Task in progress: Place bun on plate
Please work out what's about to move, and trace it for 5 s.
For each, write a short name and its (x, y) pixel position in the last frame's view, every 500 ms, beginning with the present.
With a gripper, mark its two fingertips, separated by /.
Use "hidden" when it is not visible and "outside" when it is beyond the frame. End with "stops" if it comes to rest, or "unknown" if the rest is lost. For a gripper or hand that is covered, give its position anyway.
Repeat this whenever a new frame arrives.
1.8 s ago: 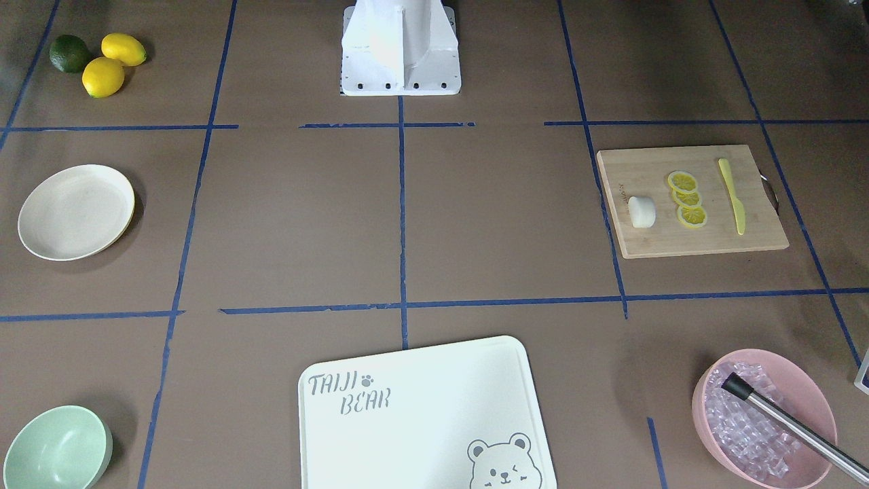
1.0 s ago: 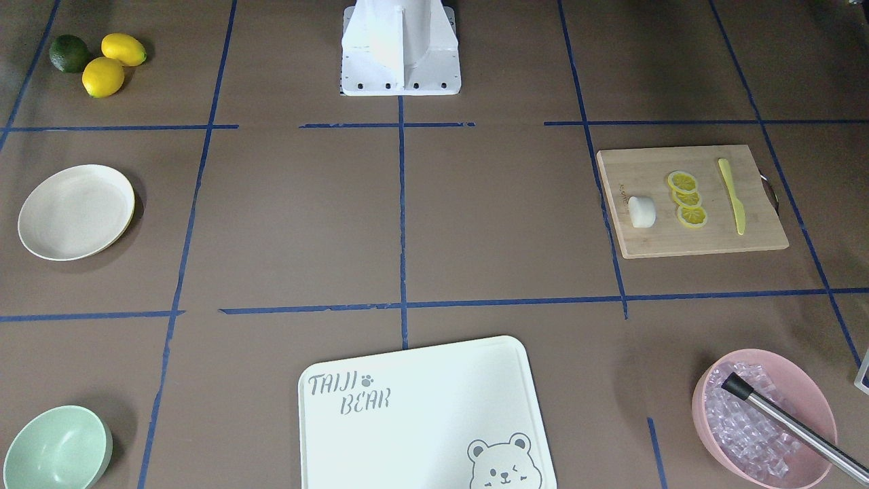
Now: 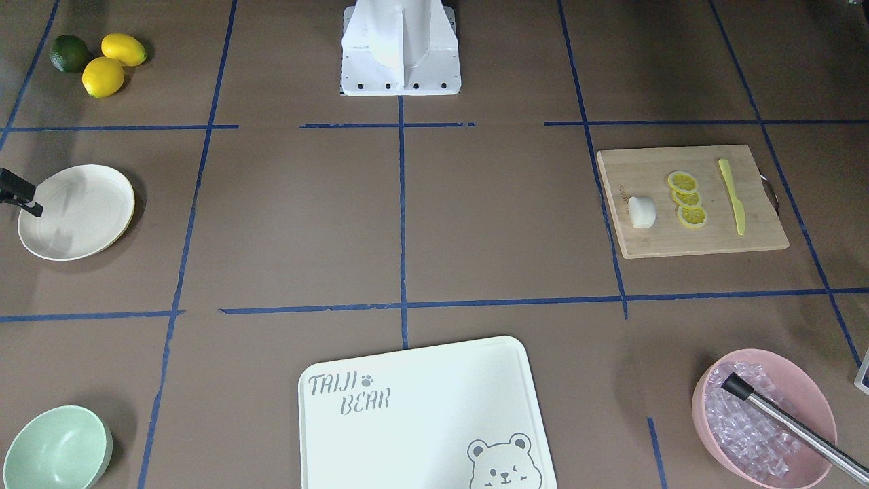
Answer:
round white plate: (76, 212) (78, 212) (94, 209) (147, 212) (225, 215) (326, 217) (386, 216) (397, 214) (407, 212) stops
robot's left gripper: outside outside outside outside outside outside outside outside outside/(868, 139) outside/(865, 149) outside
robot's right gripper: (51, 212)/(6, 220) (48, 214)/(27, 218) (45, 214)/(42, 215) (88, 215)/(86, 216) (182, 221)/(180, 221) (285, 224)/(282, 224) (354, 210)/(352, 210) (365, 206)/(347, 207) (320, 205)/(272, 205) (187, 232)/(130, 242) outside

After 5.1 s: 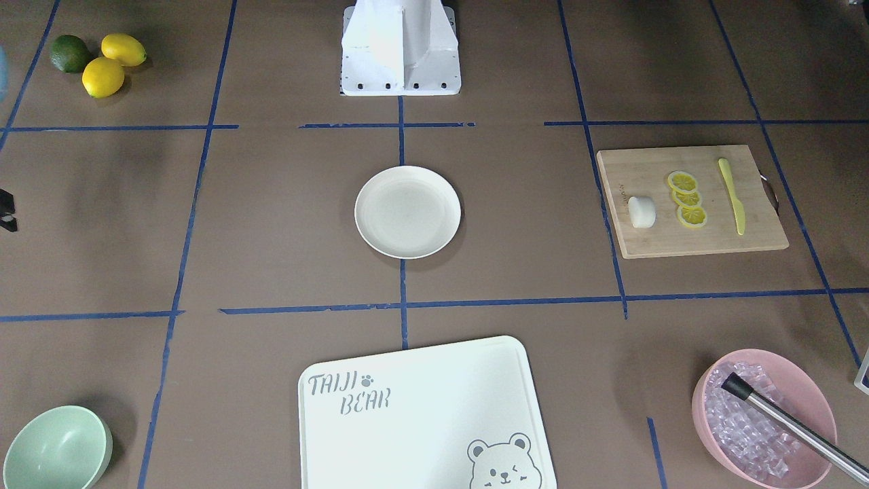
small white bun: (641, 212) (641, 212) (641, 212) (641, 212) (641, 212) (641, 212) (639, 213) (634, 215) (591, 214) (509, 209) (468, 210)
robot's left gripper: outside outside outside/(856, 185) (808, 208)/(759, 200) (715, 203)/(670, 201) (671, 199)/(627, 198) (661, 203)/(623, 203) (636, 208)/(628, 208) (570, 209)/(565, 209) (459, 202)/(454, 202) (415, 208)/(408, 210)

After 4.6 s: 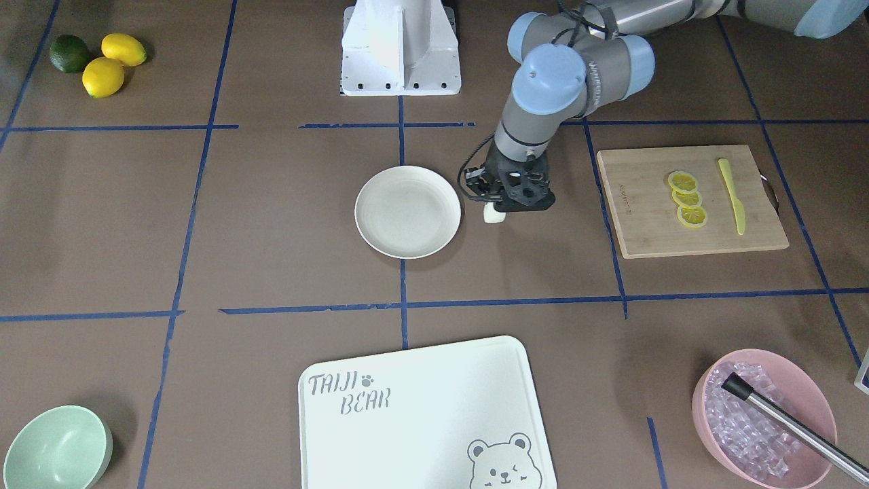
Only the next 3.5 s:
small white bun: (496, 208) (462, 211) (428, 214) (421, 215) stops
robot's left gripper: (445, 204)/(440, 205) (415, 207)/(406, 209) (427, 206)/(398, 210) (475, 203)/(427, 205) (597, 199)/(547, 191) (788, 195)/(735, 177) outside outside

